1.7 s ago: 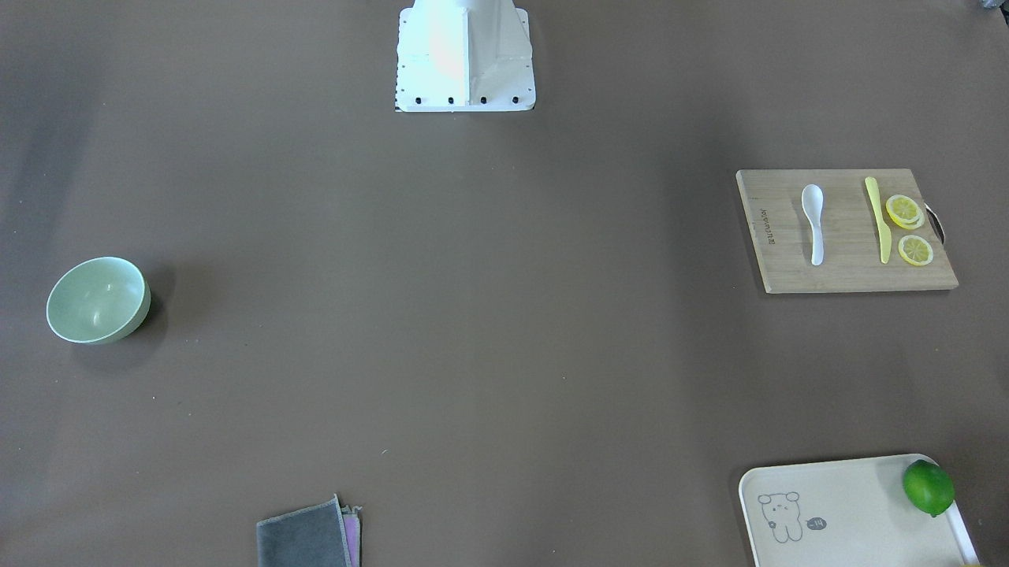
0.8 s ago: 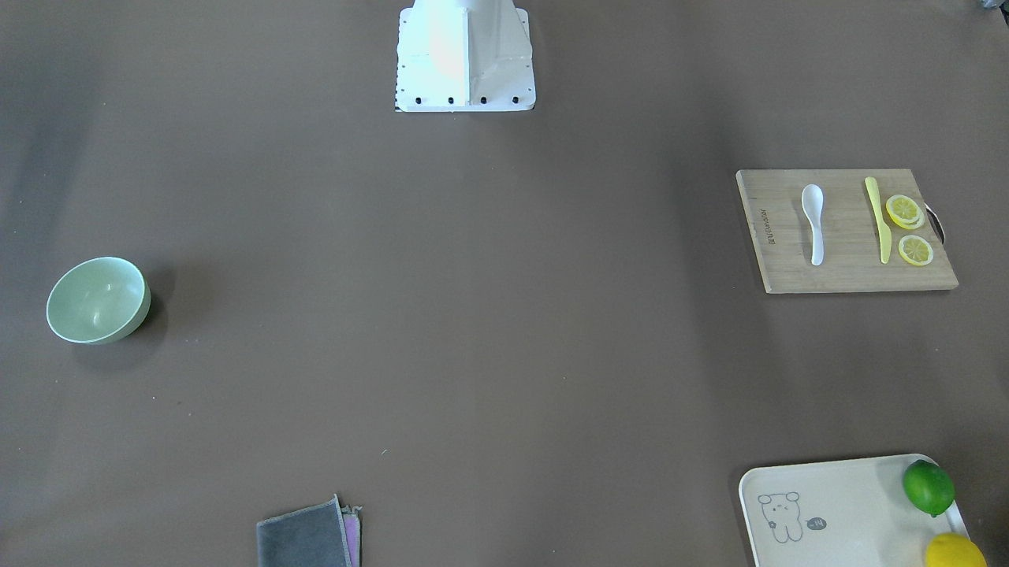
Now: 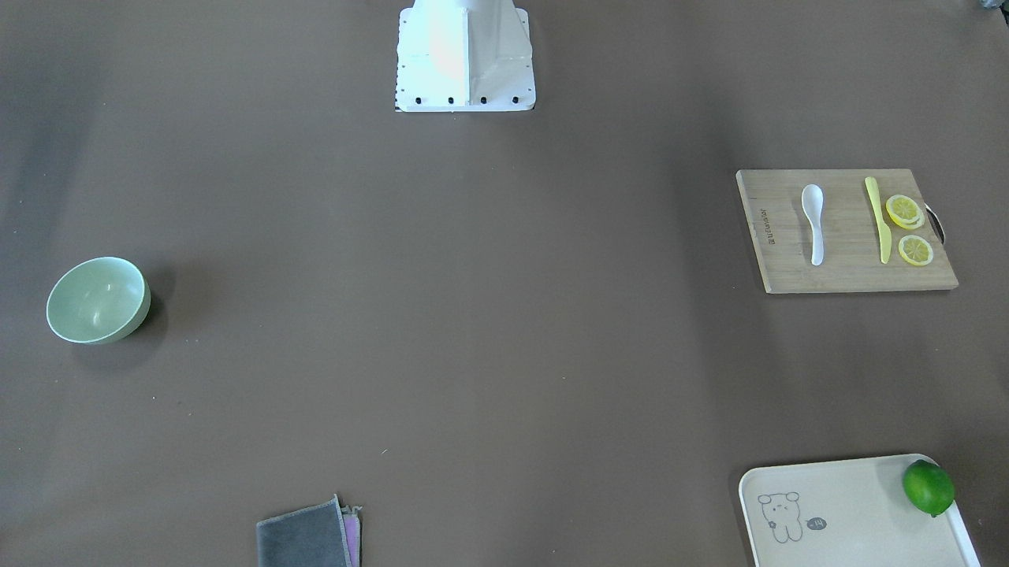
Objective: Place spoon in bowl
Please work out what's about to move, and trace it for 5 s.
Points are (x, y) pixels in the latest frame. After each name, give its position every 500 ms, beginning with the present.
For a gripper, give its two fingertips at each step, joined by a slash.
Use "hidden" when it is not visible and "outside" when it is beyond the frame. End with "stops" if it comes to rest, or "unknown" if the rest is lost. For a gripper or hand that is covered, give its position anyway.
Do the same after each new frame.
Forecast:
light green bowl: (98, 301) (98, 301) (98, 301) (98, 301) (98, 301) (98, 301) (98, 301) (98, 301) (106, 303) (136, 298) (280, 277)
robot's left gripper: outside outside outside outside outside/(954, 217) (961, 234)/(906, 226) (929, 229)/(876, 222) (928, 223)/(875, 215) (928, 221)/(875, 214) (919, 213)/(867, 206) (866, 221)/(820, 216)
robot's right gripper: outside outside outside outside outside outside (49, 276)/outside (88, 303)/(36, 317) (84, 308)/(57, 315) (99, 307)/(96, 308) (244, 282)/(242, 282)

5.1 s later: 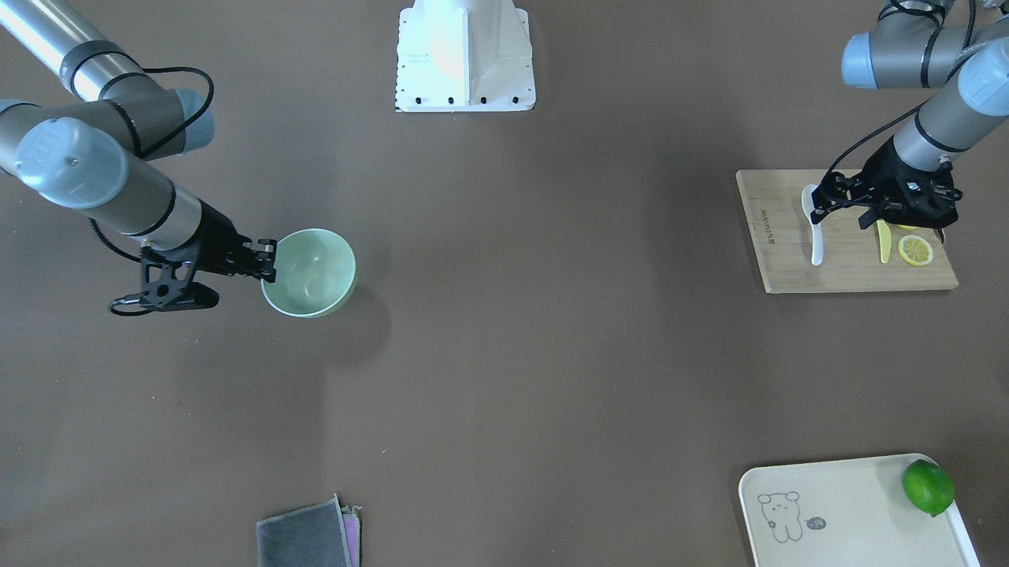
light green bowl: (307, 273) (349, 260) (390, 247) (431, 234) (437, 236) stops
white spoon: (814, 221) (814, 221) (814, 221) (814, 221) (763, 221) (706, 221) (637, 221) (545, 221) (460, 224) (452, 244) (445, 263)
robot's left gripper: (861, 225)/(816, 220) (845, 246)/(805, 240) (833, 248)/(802, 244) (826, 247)/(804, 244) (813, 249)/(803, 247) (760, 258)/(749, 256) (631, 242)/(620, 241) (512, 246)/(501, 245) (461, 254)/(446, 254) (539, 251)/(487, 245) (702, 252)/(641, 240)
robot's right gripper: (270, 276)/(268, 276) (363, 249)/(360, 249) (390, 237)/(388, 237) (398, 234)/(395, 235) (404, 234)/(395, 235) (400, 243)/(373, 245) (303, 257)/(250, 261) (178, 275)/(123, 285) (157, 280)/(101, 289) (137, 280)/(82, 289) (48, 284)/outside

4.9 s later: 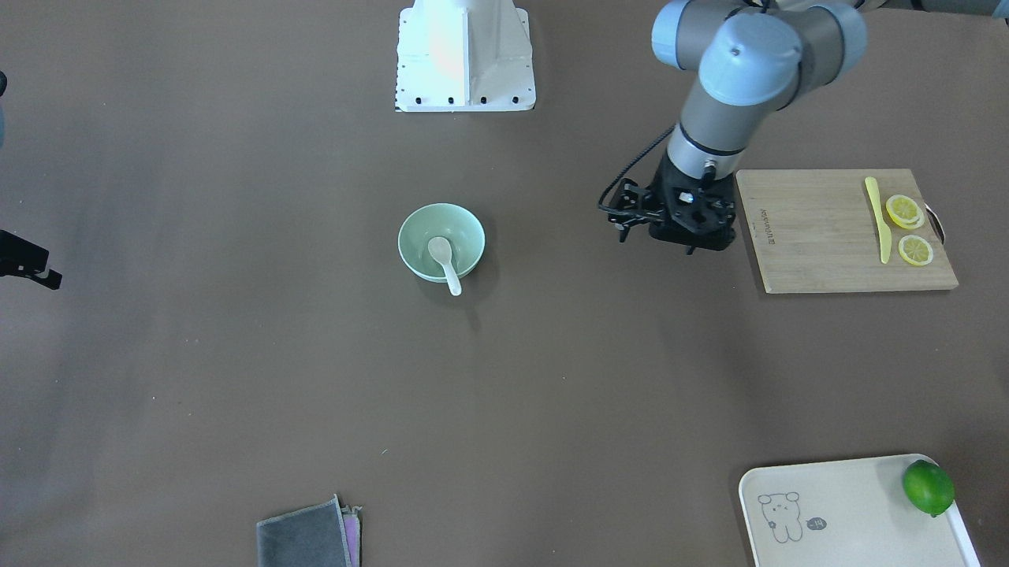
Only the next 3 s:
robot's left gripper: (682, 250)/(622, 238) (871, 258)/(806, 239) (995, 239)/(931, 215) outside/(972, 203) outside/(976, 202) outside/(975, 203) outside/(974, 208)
robot's right gripper: (59, 283)/outside outside outside outside outside outside outside

